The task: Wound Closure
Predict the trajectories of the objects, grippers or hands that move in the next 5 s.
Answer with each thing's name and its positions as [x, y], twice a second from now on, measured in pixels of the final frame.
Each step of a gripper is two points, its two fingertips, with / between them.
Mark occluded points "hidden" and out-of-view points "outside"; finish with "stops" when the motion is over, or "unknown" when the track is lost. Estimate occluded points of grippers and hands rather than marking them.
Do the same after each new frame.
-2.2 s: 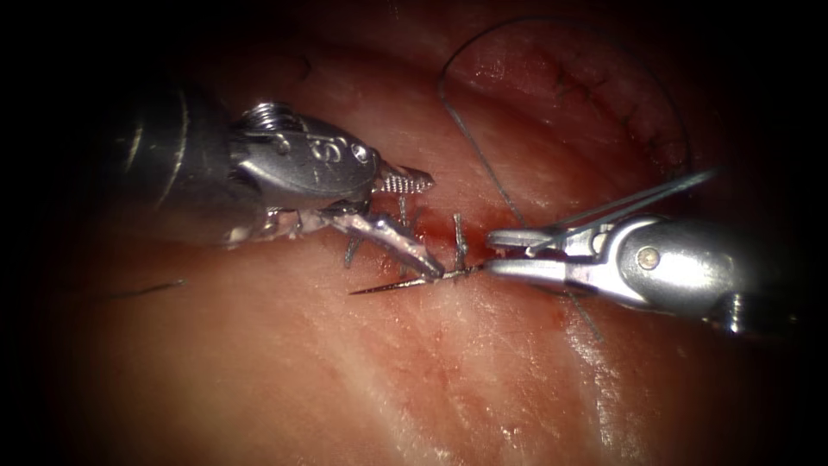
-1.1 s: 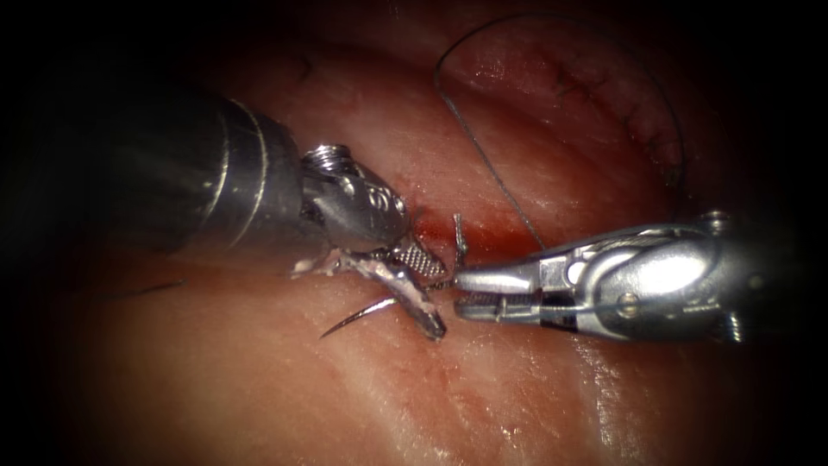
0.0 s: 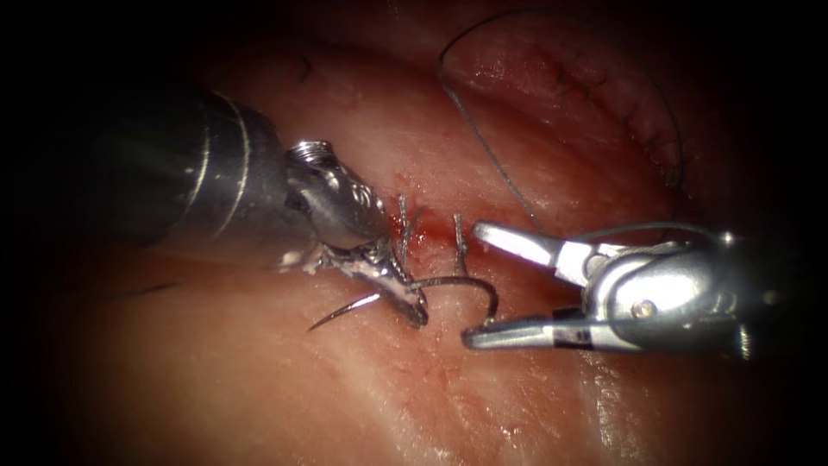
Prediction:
curved suture needle: [410, 293] [404, 283] [431, 255] [452, 254] [456, 266] [499, 254] [552, 238] [605, 221] [594, 228] [566, 241] [539, 254]
dark suture thread: [561, 149] [573, 123] [575, 91] [589, 80] [596, 94] [604, 99] [612, 101] [619, 103] [613, 117] [604, 133] [594, 149]
left gripper: [424, 315]/[420, 324] [459, 290]/[455, 300] [477, 253]/[473, 265] [498, 259]/[495, 268] [508, 271]/[504, 279] [514, 274]/[515, 300] [520, 275]/[526, 324] [525, 276]/[537, 349] [517, 281]/[530, 360] [505, 288]/[518, 368] [493, 295]/[506, 376]
right gripper: [476, 229]/[463, 339] [510, 175]/[474, 281] [526, 158]/[476, 261] [537, 133]/[479, 233] [517, 139]/[458, 238] [545, 143]/[498, 223] [584, 146]/[552, 202] [624, 149]/[606, 182] [605, 156]/[592, 182] [573, 163]/[561, 187] [541, 169]/[530, 193]

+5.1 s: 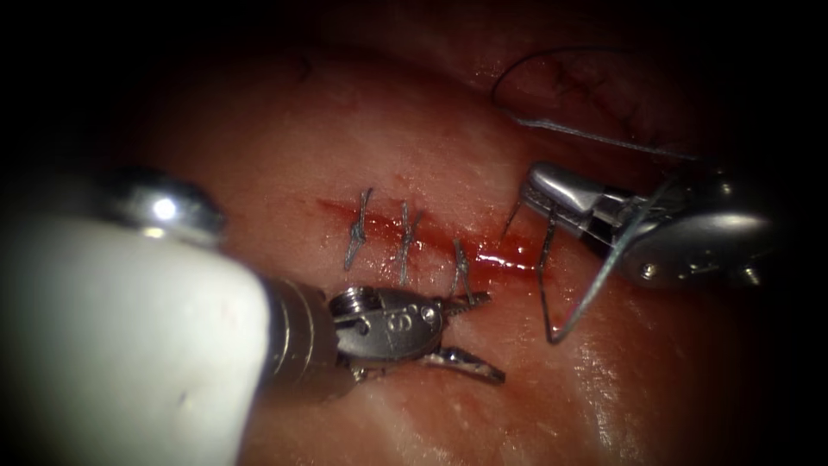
curved suture needle: [533, 256] [529, 264] [525, 272] [514, 298] [523, 289] [537, 254] [523, 213] [511, 191] [505, 198] [505, 221] [507, 261]
dark suture thread: [593, 153] [588, 155] [583, 157] [578, 168] [577, 164] [581, 149] [572, 122] [562, 102] [554, 98] [552, 98] [548, 109]
right gripper: [534, 171]/[524, 194] [528, 174]/[519, 197] [521, 177]/[513, 199] [507, 202]/[501, 224] [508, 205]/[501, 228] [521, 182]/[511, 205] [496, 159]/[489, 185] [482, 139]/[476, 164] [476, 132]/[472, 156] [475, 144]/[472, 167] [474, 186]/[473, 228]

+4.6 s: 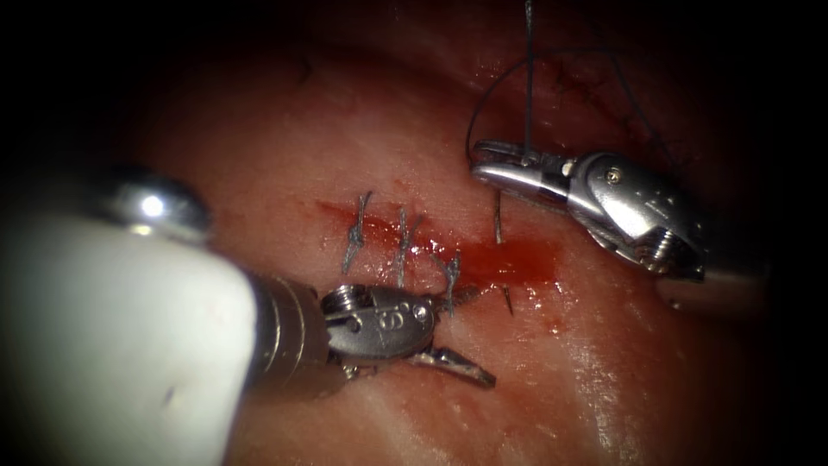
curved suture needle: [505, 227] [507, 269] [510, 285] [514, 265] [513, 265] [509, 275] [506, 285] [502, 289] [496, 269] [482, 220] [492, 272]
dark suture thread: [552, 98] [547, 111] [546, 118] [552, 117] [556, 121] [555, 133] [554, 144] [554, 155] [558, 164] [555, 165] [554, 171]
left gripper: [479, 293]/[493, 383] [484, 299]/[494, 393] [494, 309]/[493, 401] [510, 320]/[494, 404] [522, 317]/[512, 397] [531, 331]/[524, 391] [541, 345]/[536, 384] [550, 353]/[548, 377] [559, 336]/[558, 364] [544, 299]/[543, 327] [542, 367]/[537, 391]
right gripper: [475, 148]/[472, 170] [474, 196]/[473, 242] [505, 219]/[508, 280] [571, 210]/[580, 271] [578, 229]/[584, 287] [576, 242]/[583, 301] [574, 255]/[581, 314] [572, 267]/[580, 327] [575, 275]/[583, 336] [593, 246]/[606, 291] [534, 243]/[542, 279]

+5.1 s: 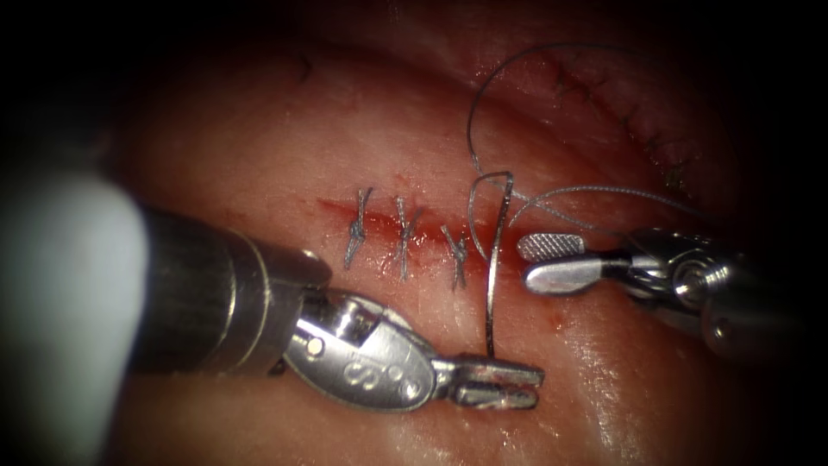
curved suture needle: [495, 278] [497, 280] [514, 276] [532, 273] [550, 269] [535, 249] [560, 234] [558, 243] [552, 247] [547, 250] [538, 243]
dark suture thread: [554, 172] [554, 172] [553, 169] [552, 165] [551, 162] [551, 158] [554, 153] [554, 150] [550, 153] [546, 156] [541, 158]
left gripper: [542, 377]/[537, 400] [542, 377]/[537, 400] [538, 367]/[528, 413] [534, 358]/[519, 426] [530, 348]/[510, 439] [513, 293]/[504, 364] [493, 255]/[498, 304] [486, 267]/[503, 298] [479, 267]/[494, 294] [472, 268]/[484, 291] [462, 272]/[472, 293]
right gripper: [519, 246]/[525, 281] [499, 241]/[502, 274] [513, 220]/[512, 251] [526, 200]/[522, 228] [540, 180]/[532, 205] [538, 165]/[527, 191] [572, 163]/[558, 186] [564, 172]/[552, 201] [556, 180]/[545, 207] [548, 187]/[537, 214] [542, 183]/[528, 210]

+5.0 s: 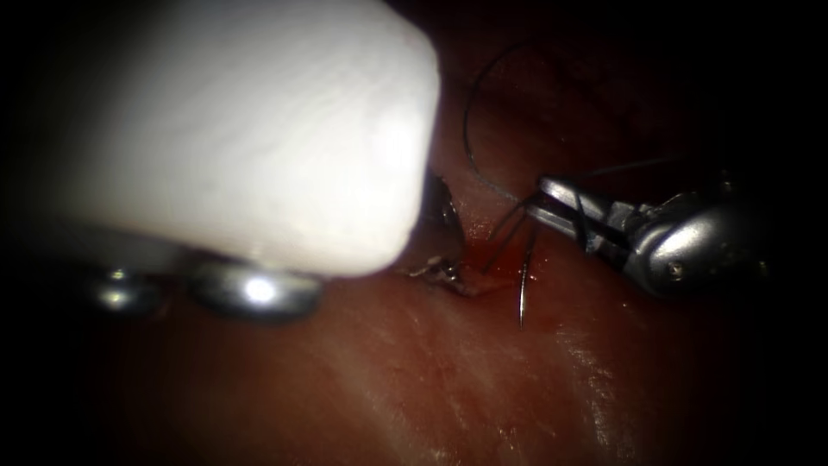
curved suture needle: [538, 243] [501, 246] [481, 260] [477, 275] [491, 263] [505, 249] [506, 244] [504, 242] [503, 239] [501, 235] [500, 231]
dark suture thread: [541, 158] [531, 158] [525, 166] [525, 172] [530, 166] [534, 157] [534, 154] [532, 151] [531, 149] stops
left gripper: [462, 272]/[472, 293] [460, 274]/[469, 295] [458, 276]/[466, 298] [457, 272]/[465, 294] [461, 317]/[462, 333] [462, 354]/[458, 365] stops
right gripper: [542, 183]/[528, 210] [499, 185]/[486, 210] [476, 203]/[466, 226] [471, 225]/[463, 248] [485, 216]/[475, 238] [499, 196]/[486, 220] [500, 188]/[488, 214] [496, 185]/[486, 210] [493, 181]/[485, 206] [489, 176]/[482, 200] [484, 169]/[479, 192]

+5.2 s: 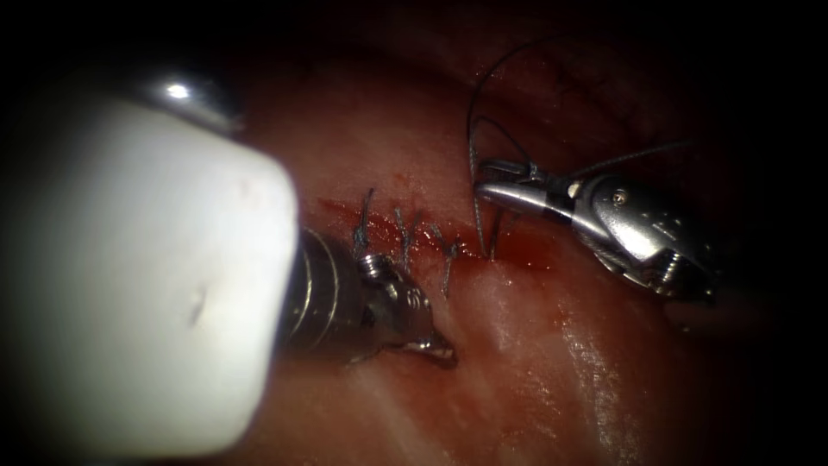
curved suture needle: [499, 229] [503, 223] [507, 219] [506, 219] [504, 220] [502, 231] [499, 274] [498, 338] [502, 331] [507, 305] [512, 278]
dark suture thread: [528, 145] [529, 144] [529, 144] [529, 144] [529, 144] [530, 146] [530, 151] [533, 168] [533, 169] [533, 165] [533, 160]
left gripper: [455, 353]/[452, 365] [455, 354]/[451, 366] [454, 355]/[450, 366] [454, 355]/[450, 366] [454, 355]/[450, 366] [450, 356]/[446, 367] [448, 353]/[444, 363] [444, 355]/[440, 366] [472, 348]/[467, 366] [508, 338]/[503, 365] [545, 328]/[540, 365]
right gripper: [483, 166]/[477, 189] [490, 152]/[485, 175] [497, 142]/[492, 166] [500, 135]/[494, 158] [494, 132]/[488, 154] [482, 150]/[477, 167] [467, 202]/[463, 221] [459, 262]/[450, 315] [491, 269]/[483, 332] [533, 263]/[528, 327] [574, 256]/[573, 322]

